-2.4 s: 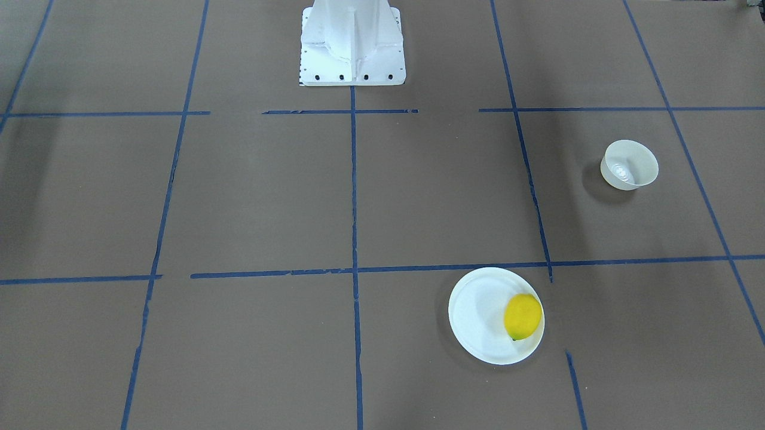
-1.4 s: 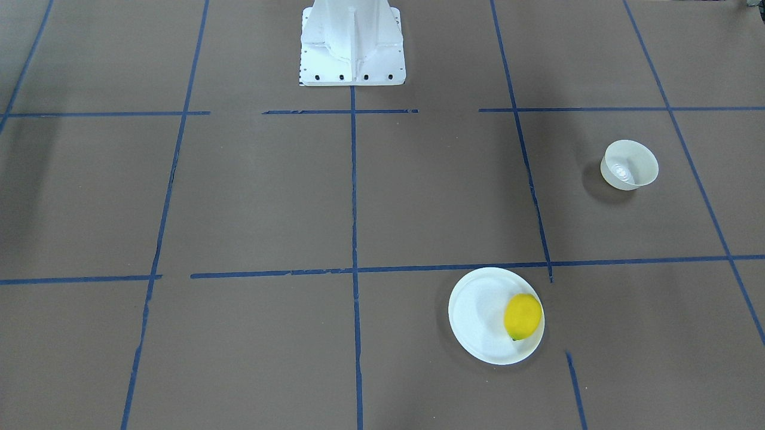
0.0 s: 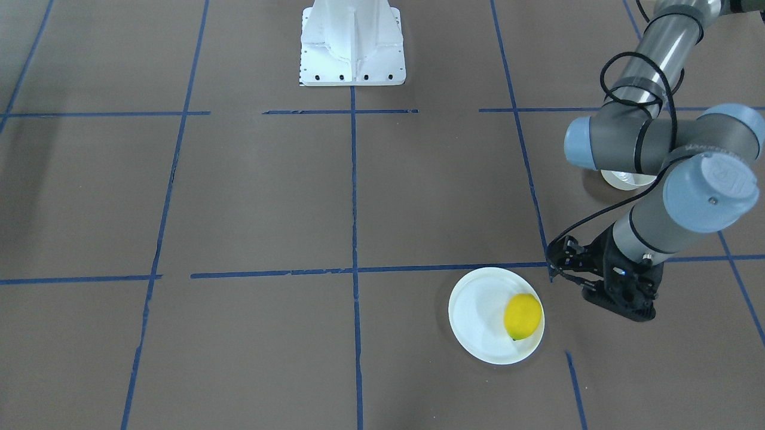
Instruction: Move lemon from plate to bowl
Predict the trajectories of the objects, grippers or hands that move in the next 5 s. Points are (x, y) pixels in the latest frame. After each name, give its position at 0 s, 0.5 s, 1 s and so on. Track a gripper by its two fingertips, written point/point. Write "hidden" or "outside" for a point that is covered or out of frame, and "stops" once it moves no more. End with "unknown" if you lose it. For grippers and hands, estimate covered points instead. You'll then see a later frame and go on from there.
yellow lemon: (522, 317) (522, 317) (522, 317) (528, 318) (533, 320) (539, 322) (586, 264) (638, 200) (659, 167) (657, 158) (651, 157)
black robot gripper: (552, 271)/(594, 288) (526, 293)/(568, 310) (501, 315)/(542, 331) (507, 315)/(546, 331) (513, 315)/(551, 331) (519, 315)/(555, 331) (567, 258)/(604, 270) (618, 194)/(657, 203) (639, 164)/(678, 167) (639, 156)/(675, 156) (633, 155)/(669, 155)

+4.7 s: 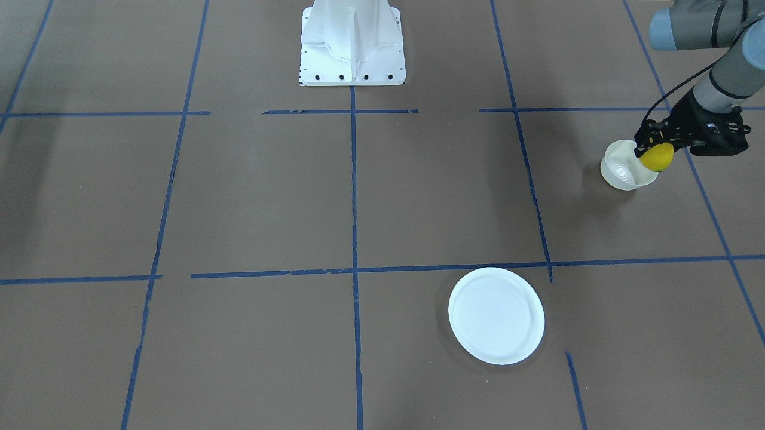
yellow lemon: (656, 155) (648, 158) (641, 160) (635, 162) (629, 163) stops
black robot gripper: (638, 153)/(674, 153) (630, 156)/(666, 156) (634, 153)/(673, 156) (641, 150)/(682, 155) (647, 147)/(691, 154) outside outside outside outside outside outside

